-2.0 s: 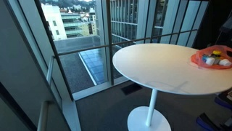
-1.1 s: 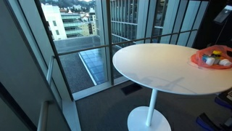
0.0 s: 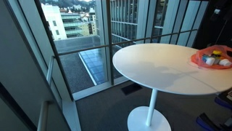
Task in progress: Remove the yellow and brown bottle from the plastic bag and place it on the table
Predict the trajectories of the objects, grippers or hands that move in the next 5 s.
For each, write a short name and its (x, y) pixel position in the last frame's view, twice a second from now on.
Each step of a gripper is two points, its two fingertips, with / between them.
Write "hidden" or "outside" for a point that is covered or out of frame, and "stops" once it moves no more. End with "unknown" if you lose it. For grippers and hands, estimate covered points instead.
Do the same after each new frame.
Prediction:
yellow and brown bottle: (215, 58) (215, 58) (215, 58) (215, 58) (215, 58) (215, 58) (215, 58) (215, 58) (215, 58) (214, 56) (211, 47)
gripper: (226, 21)/(214, 21) outside/(223, 22) outside/(224, 23) outside/(224, 27) outside/(226, 33) outside/(226, 39) outside/(219, 44) (227, 50)/(212, 49) (222, 54)/(210, 53) (218, 51)/(211, 51) (217, 40)/(210, 40)

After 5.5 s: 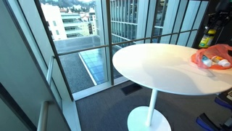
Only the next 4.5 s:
yellow and brown bottle: (207, 39) (201, 44) (194, 50) (188, 56) (182, 61) (180, 62) (177, 62) stops
gripper: (213, 34)/(206, 33) (210, 35)/(203, 35) (198, 42)/(193, 42) (190, 50)/(186, 51) (184, 55)/(180, 56) (181, 56)/(176, 57) (182, 48)/(173, 50) (193, 37)/(182, 38) (210, 23)/(198, 24) (231, 8)/(217, 9)

